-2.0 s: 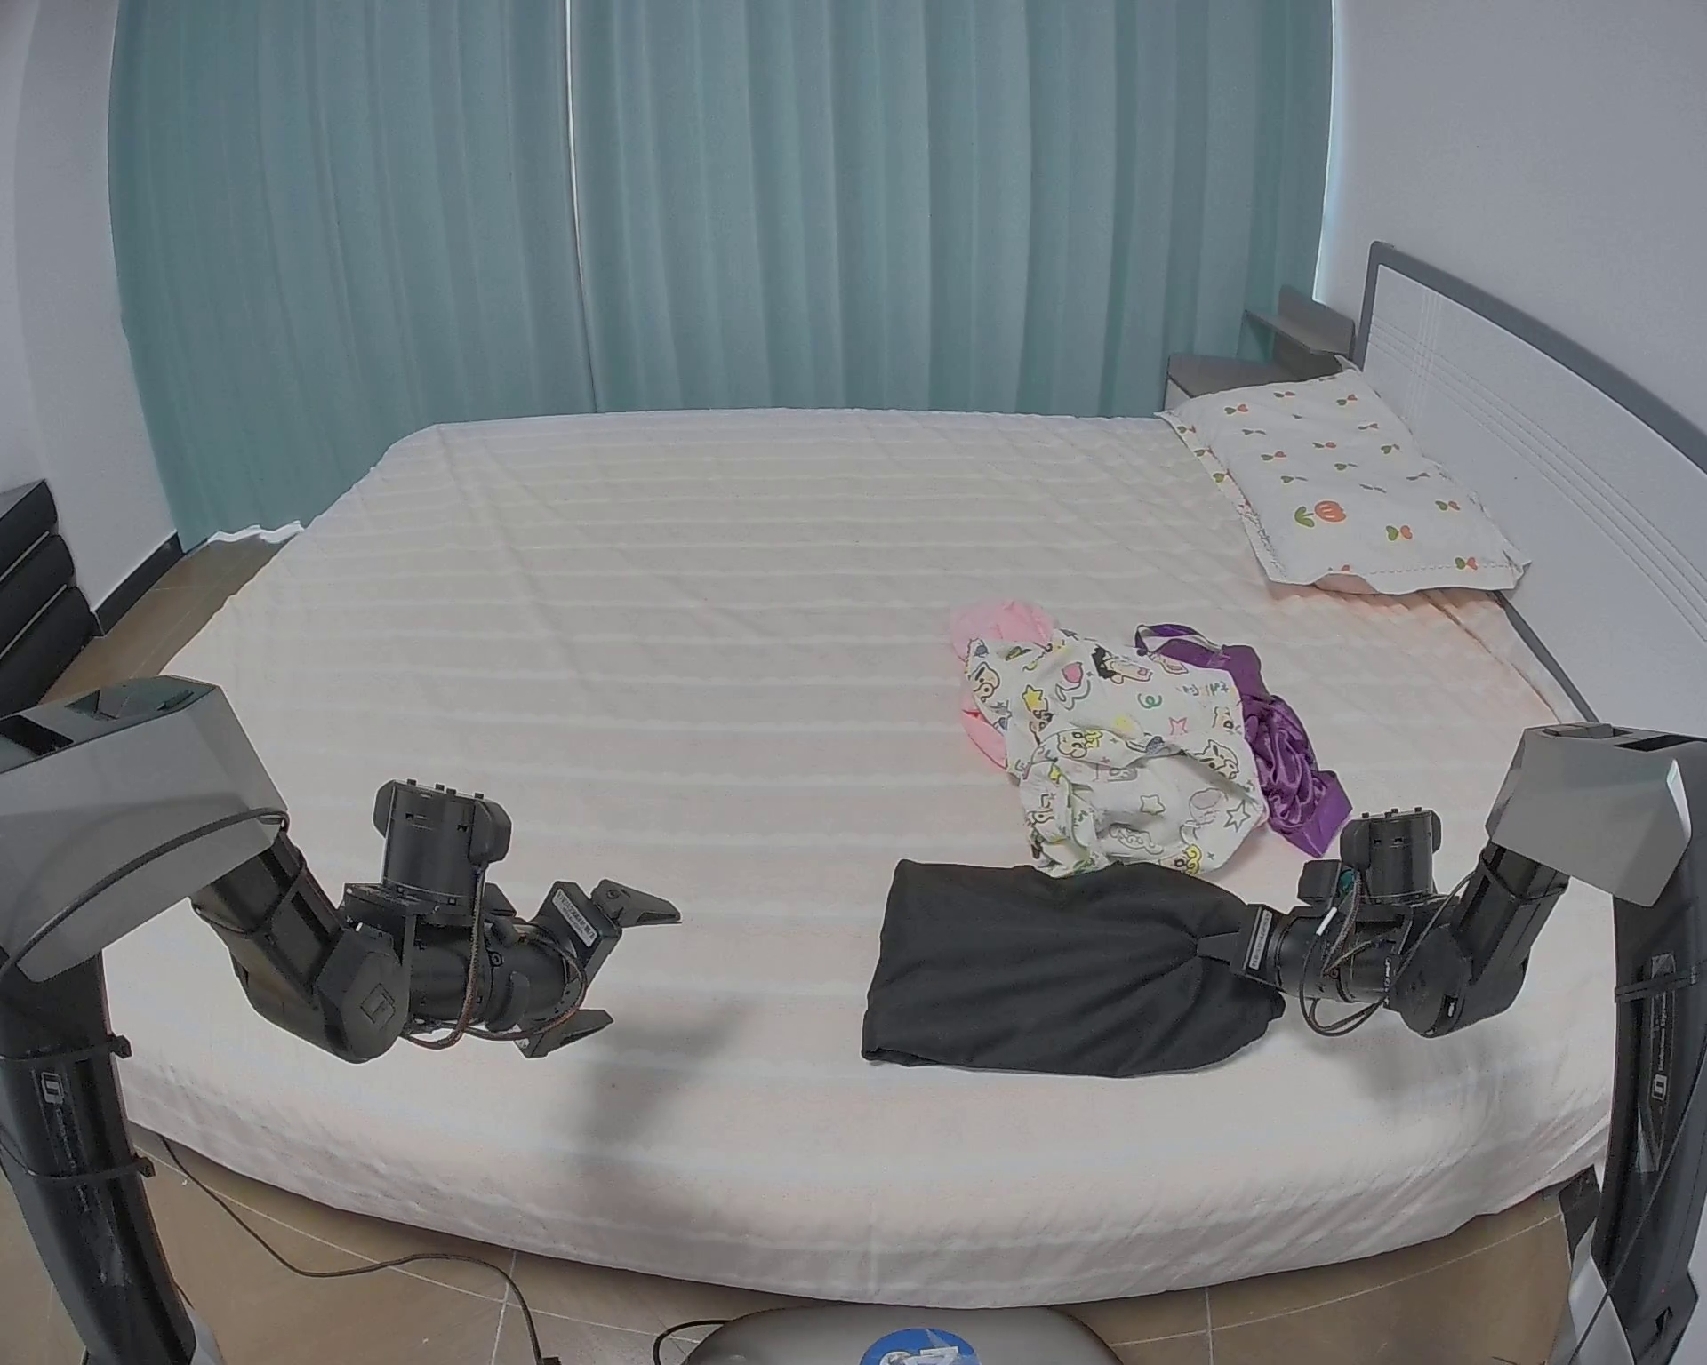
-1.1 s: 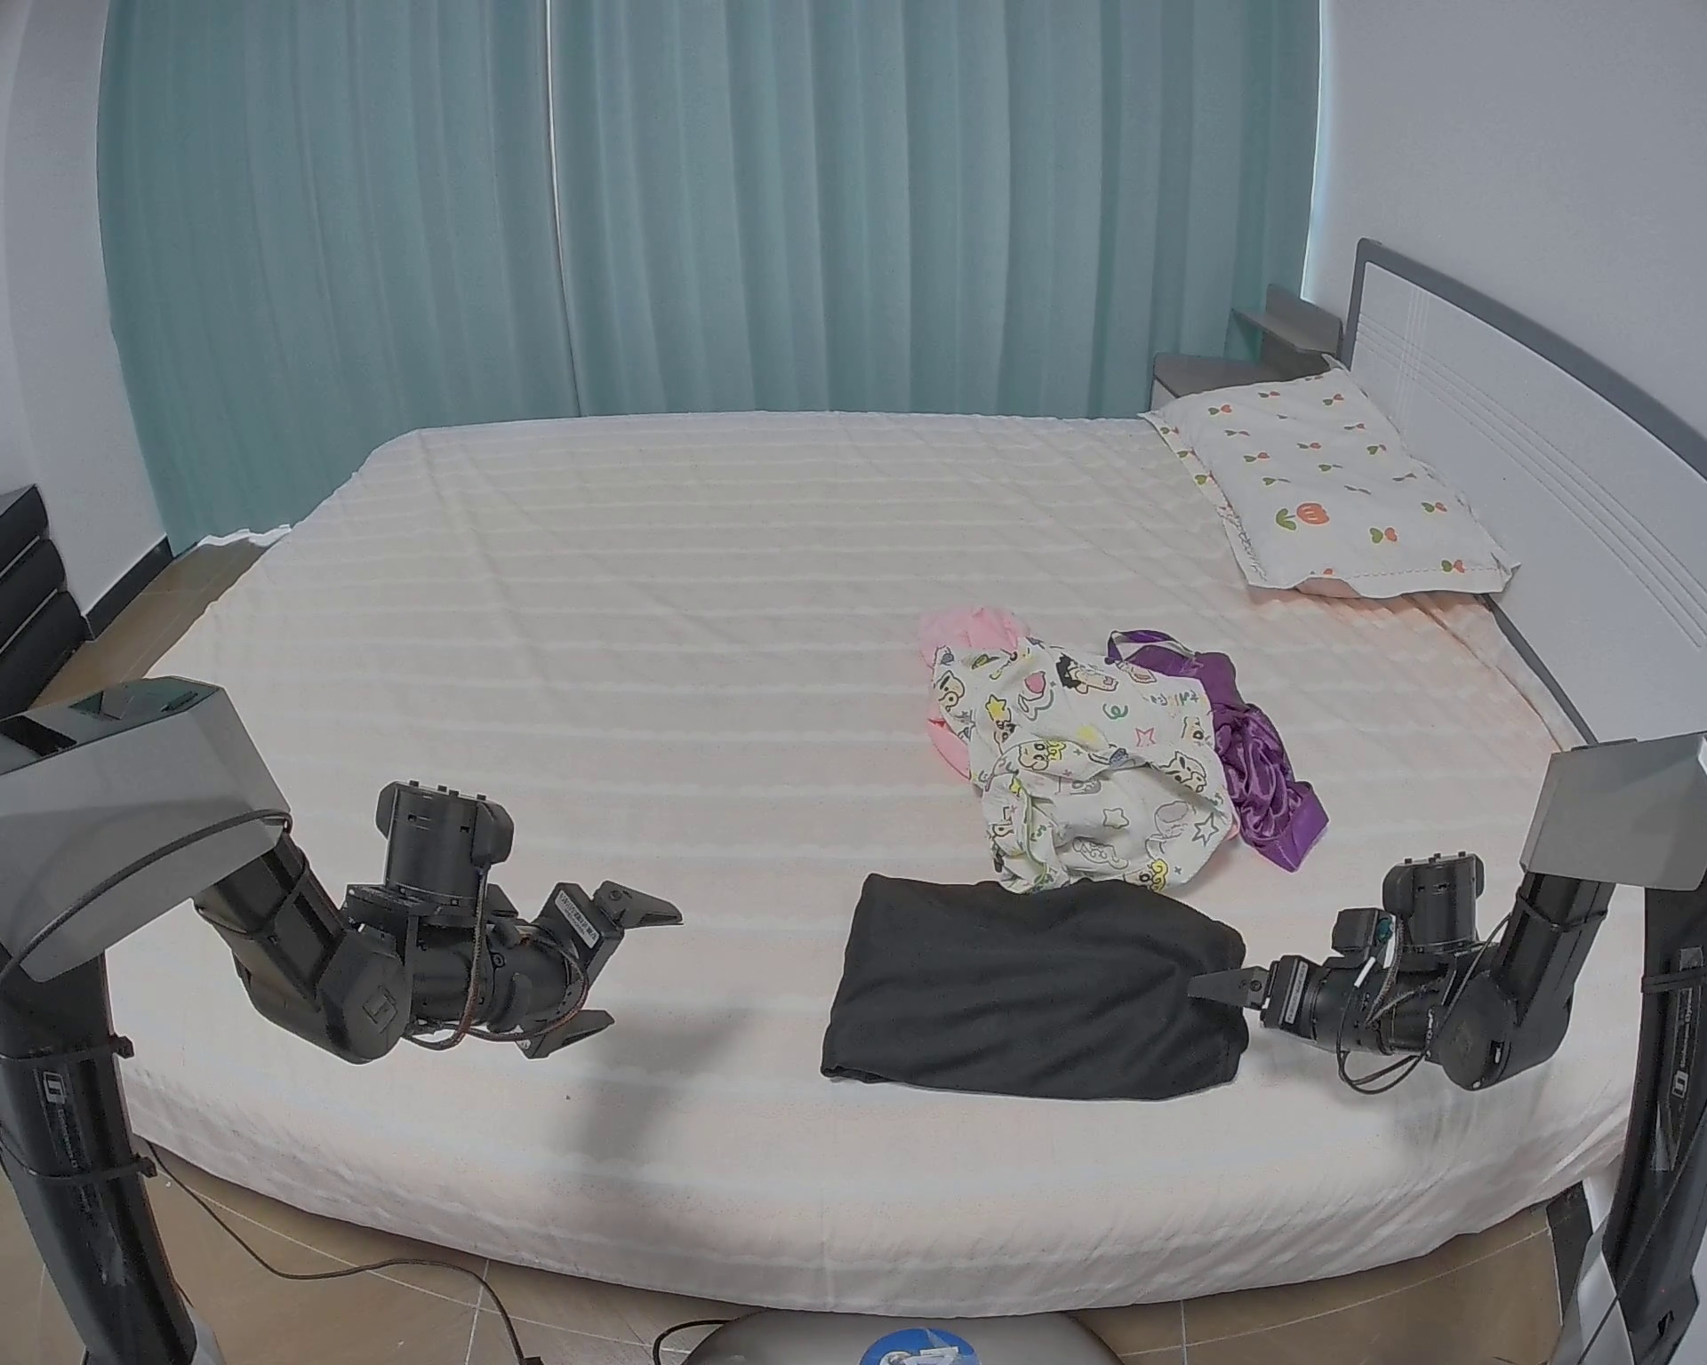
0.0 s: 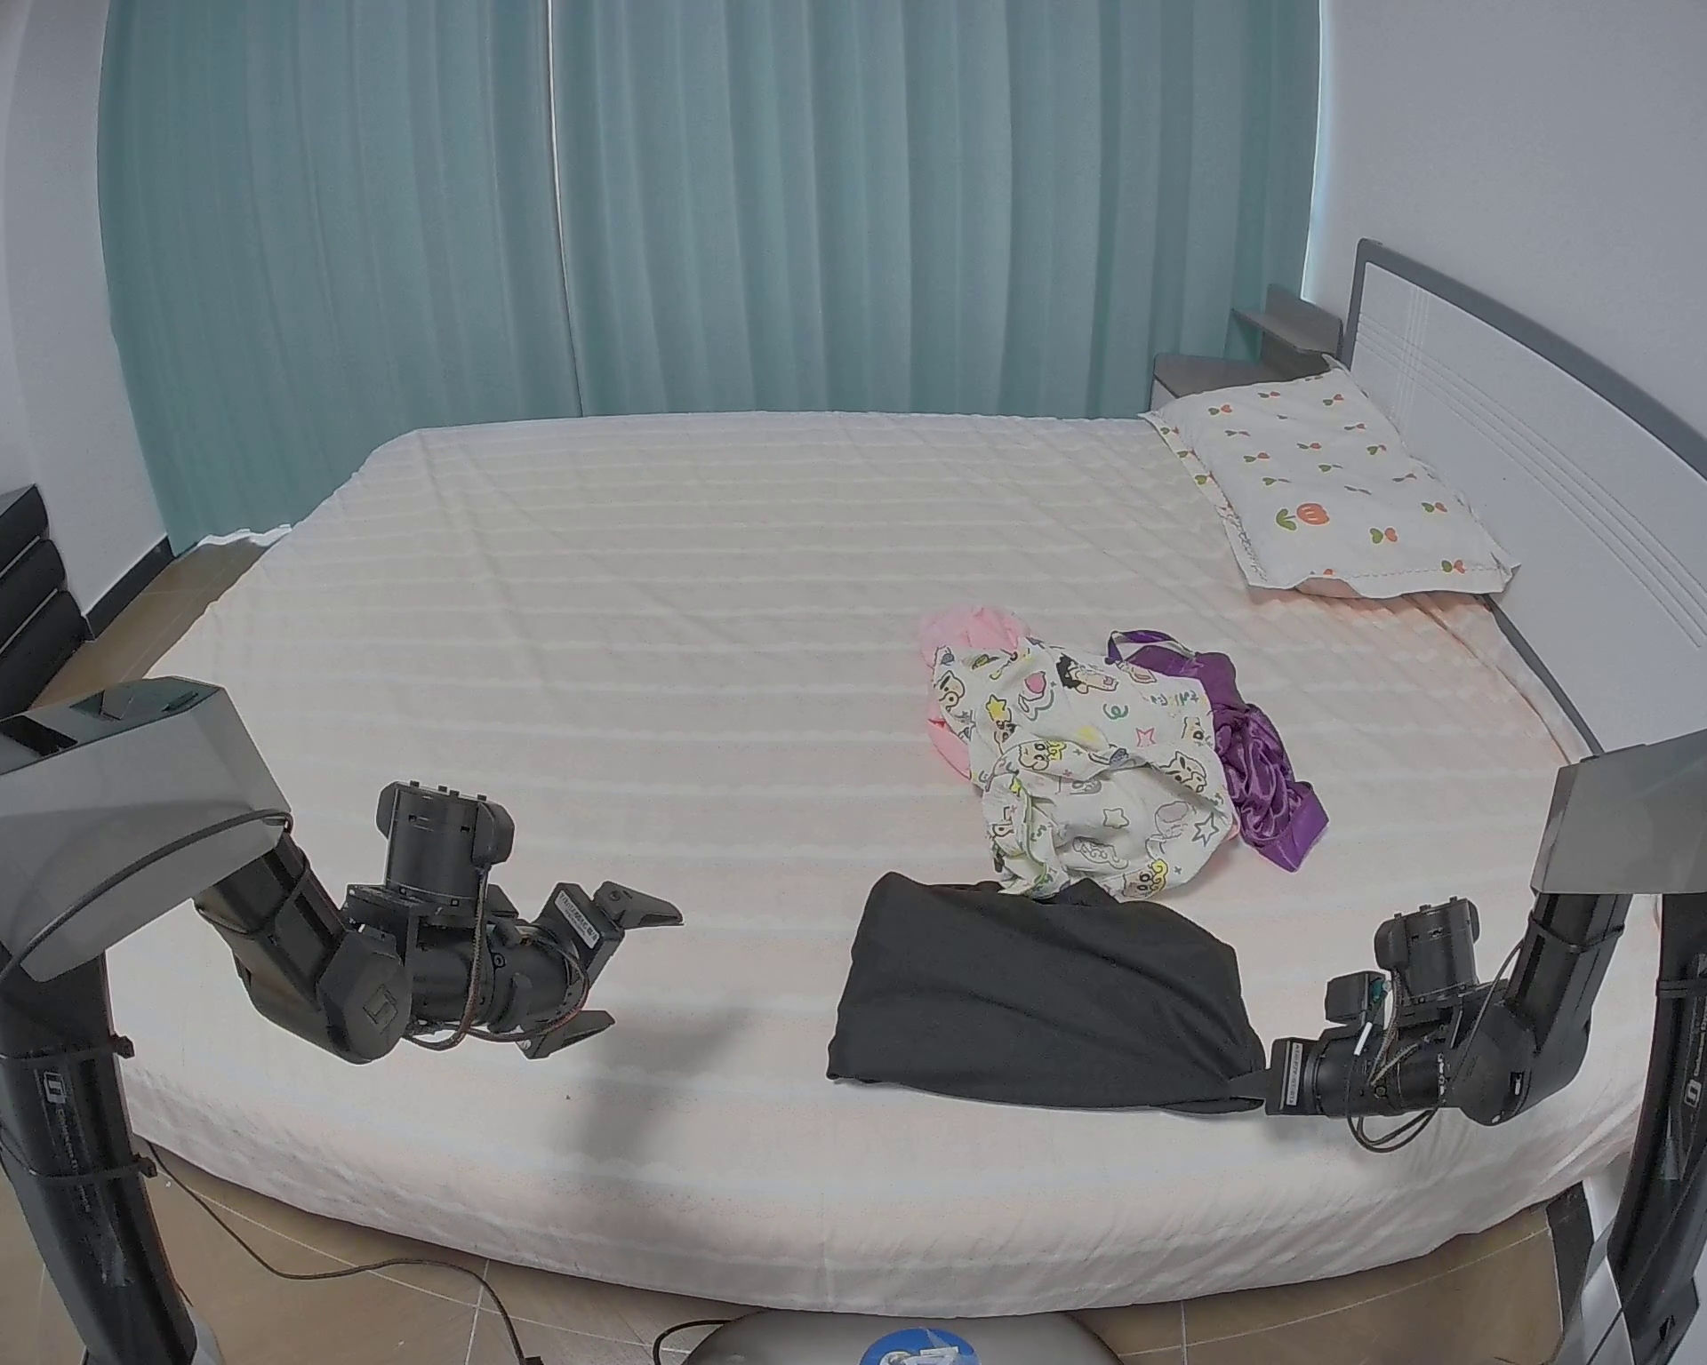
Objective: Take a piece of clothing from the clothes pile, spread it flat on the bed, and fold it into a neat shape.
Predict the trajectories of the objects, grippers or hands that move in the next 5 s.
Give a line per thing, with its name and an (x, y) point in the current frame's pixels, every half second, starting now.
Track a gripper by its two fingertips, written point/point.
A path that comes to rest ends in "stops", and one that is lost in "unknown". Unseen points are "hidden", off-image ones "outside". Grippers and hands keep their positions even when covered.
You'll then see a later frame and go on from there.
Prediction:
black garment: (1038, 994) (1036, 994) (1035, 994) (1035, 994) (1040, 994) (1040, 973) (1012, 962) (973, 963) (971, 976) (967, 978) (949, 990)
robot's left gripper: (613, 1015)/(678, 916) (613, 1015)/(678, 916) (613, 1016)/(679, 916) (613, 1015)/(678, 916) (613, 1016)/(678, 917) (610, 1013)/(679, 917) (617, 1002)/(687, 907) (663, 1008)/(753, 929) (721, 1017)/(832, 967) (758, 1020)/(828, 992) (762, 1042)/(770, 1039)
robot's right gripper: (1238, 1078)/(1242, 1078) (1206, 1006)/(1282, 1032) (1185, 914)/(1250, 971) (1201, 921)/(1206, 927) (1192, 893)/(1238, 946) (1222, 887)/(1278, 959) (1231, 894)/(1280, 973) stops

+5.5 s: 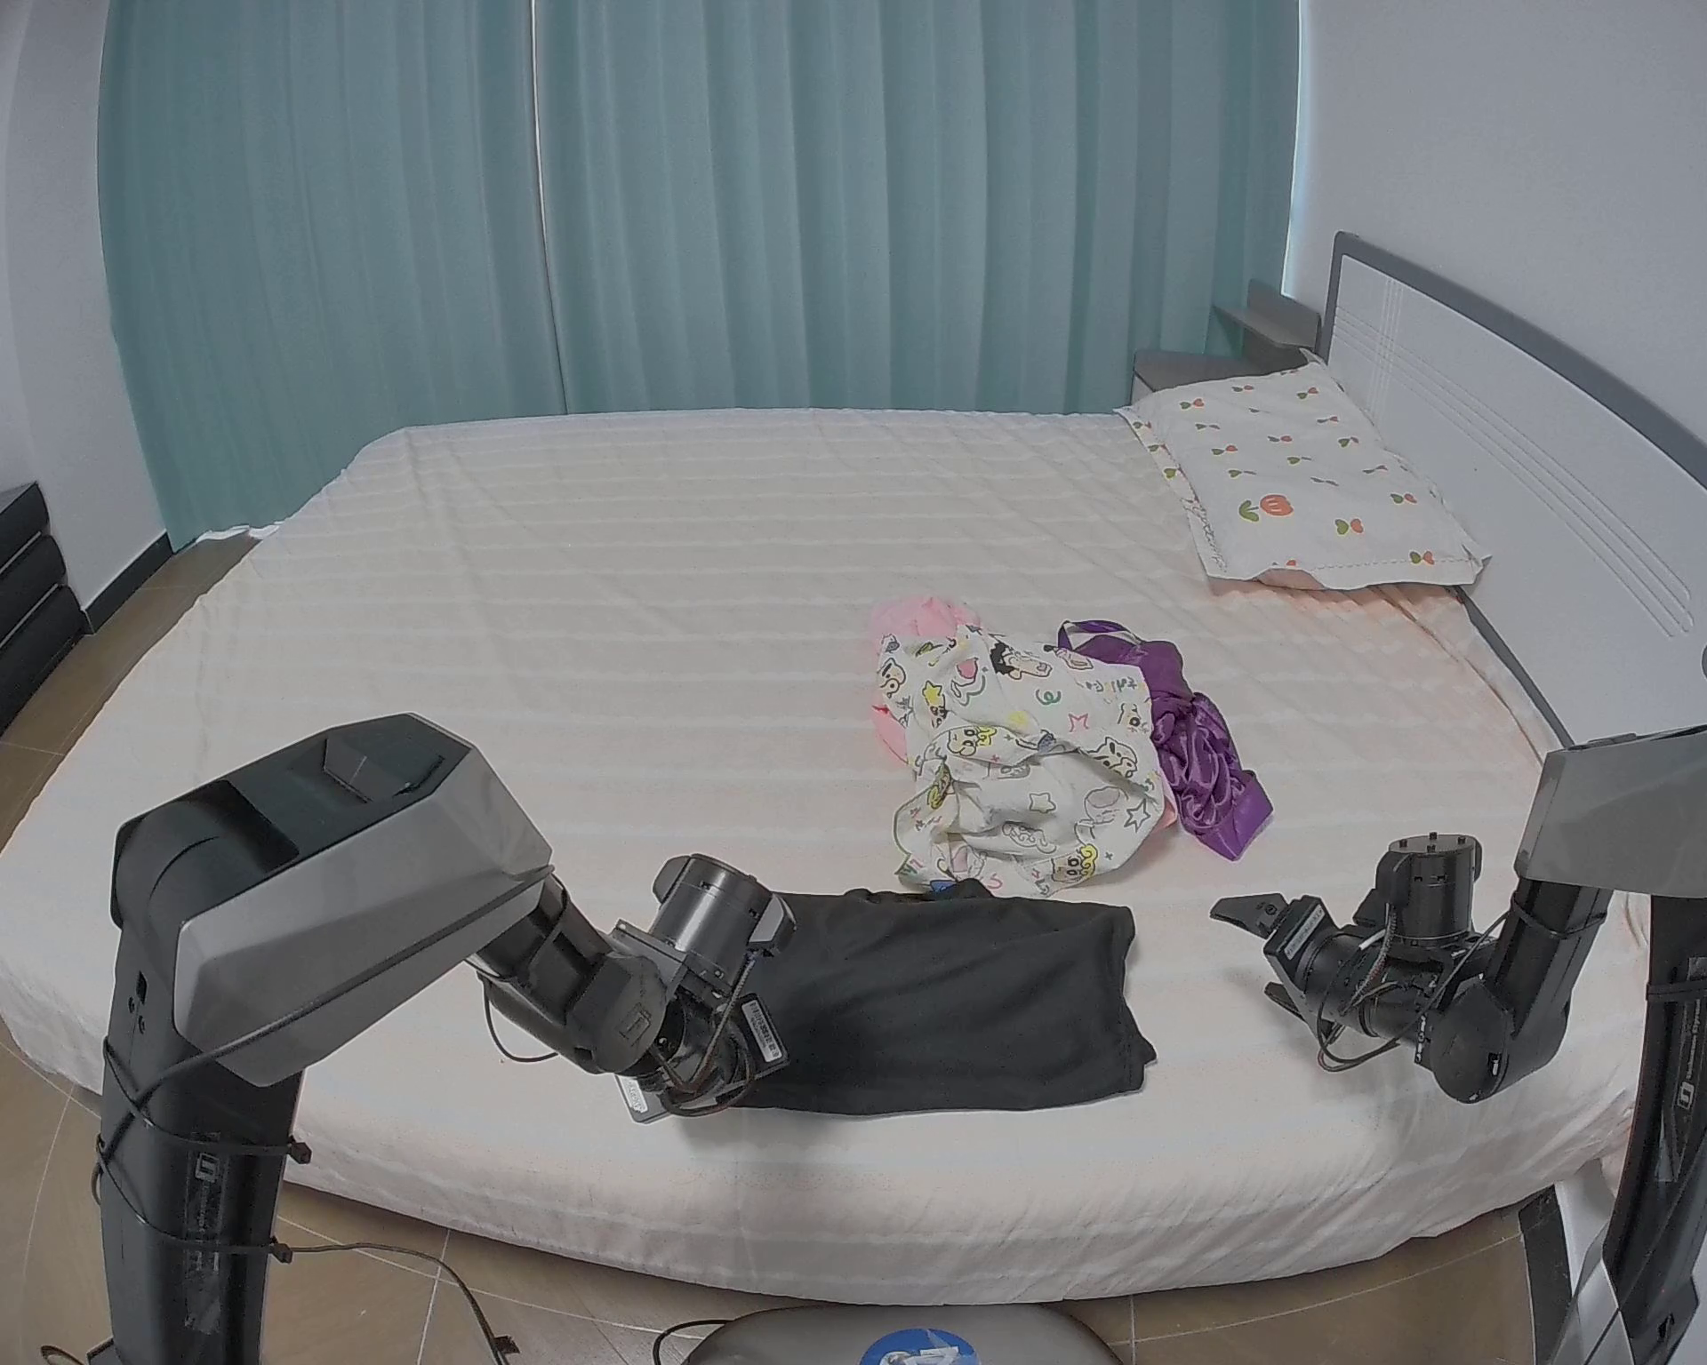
black garment: (931, 1002) (907, 1012) (893, 1018) stops
robot's left gripper: (724, 1079)/(733, 1076) (694, 1094)/(702, 1091) (631, 1091)/(743, 1044) (640, 953)/(739, 888) (682, 941)/(748, 899) (695, 927)/(701, 923) (693, 928)/(699, 924) (688, 929)/(694, 925) (685, 939)/(690, 935) (649, 959)/(713, 915) (590, 945)/(683, 869)
robot's right gripper: (1221, 904)/(1271, 982) (1218, 909)/(1269, 986) (1207, 919)/(1261, 993) (1182, 948)/(1245, 1011) (1125, 1008)/(1204, 1047) (1075, 1034)/(1161, 1055) (1089, 1067)/(1119, 1071) (1115, 1089)/(1120, 1089) (1102, 1097)/(1164, 1103) (1099, 1081)/(1188, 1094) (1158, 1006)/(1240, 1028)

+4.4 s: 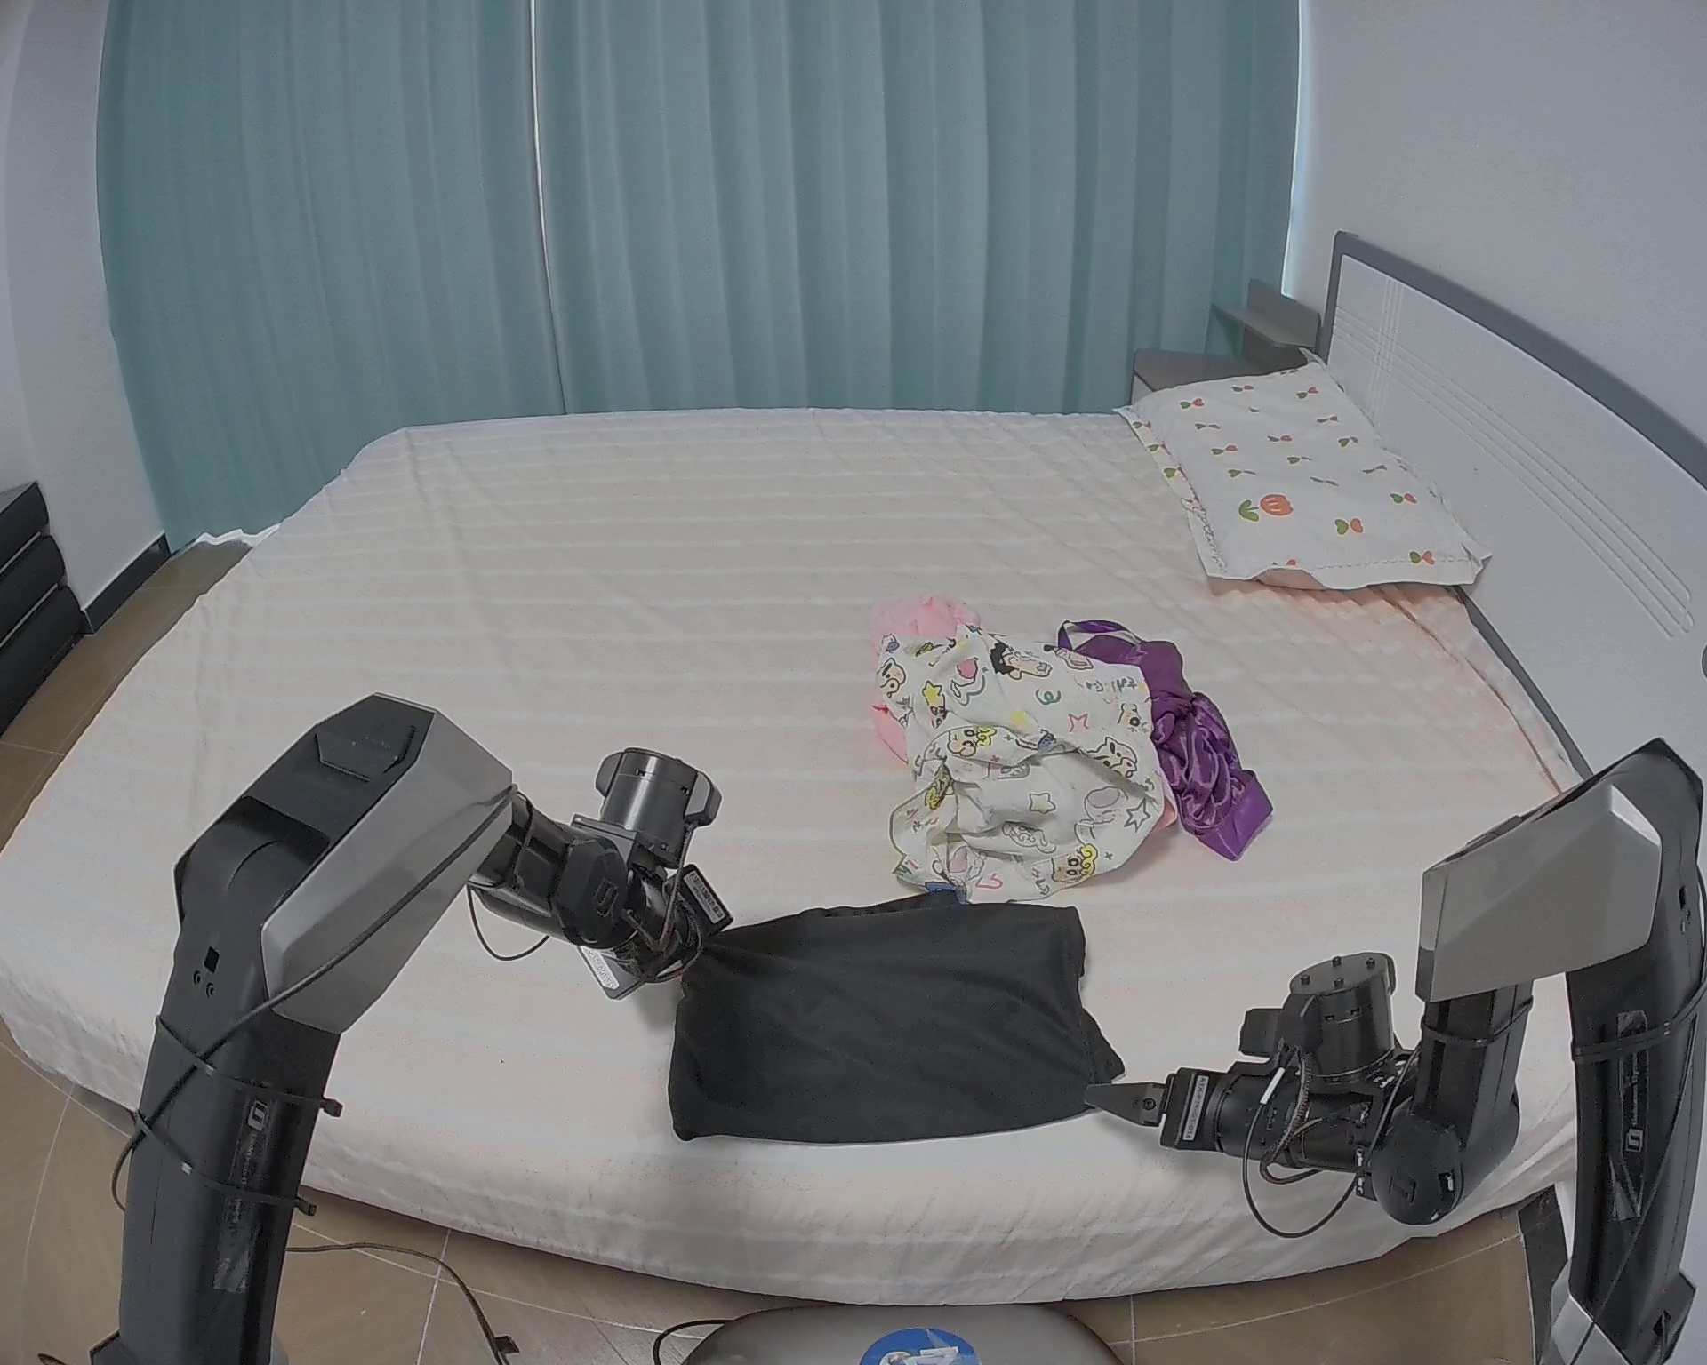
robot's left gripper: (668, 953)/(696, 934) (602, 950)/(696, 877) (473, 887)/(568, 789) (263, 880)/(338, 769) (87, 1008)/(158, 958) outside/(72, 1098) (46, 1124)/(149, 1158) (91, 1140)/(218, 1217) (82, 1138)/(207, 1207) stops
robot's right gripper: (1096, 1082)/(1184, 1094) (1141, 1029)/(1224, 1049) (1302, 879)/(1372, 915) (1492, 906)/(1543, 932) (1570, 1098)/(1620, 1065) (1582, 1170)/(1670, 1093) (1581, 1180)/(1678, 1094) (1578, 1182)/(1675, 1097) (1614, 1144)/(1704, 1066) (1599, 1155)/(1689, 1088) (1592, 1171)/(1680, 1082)

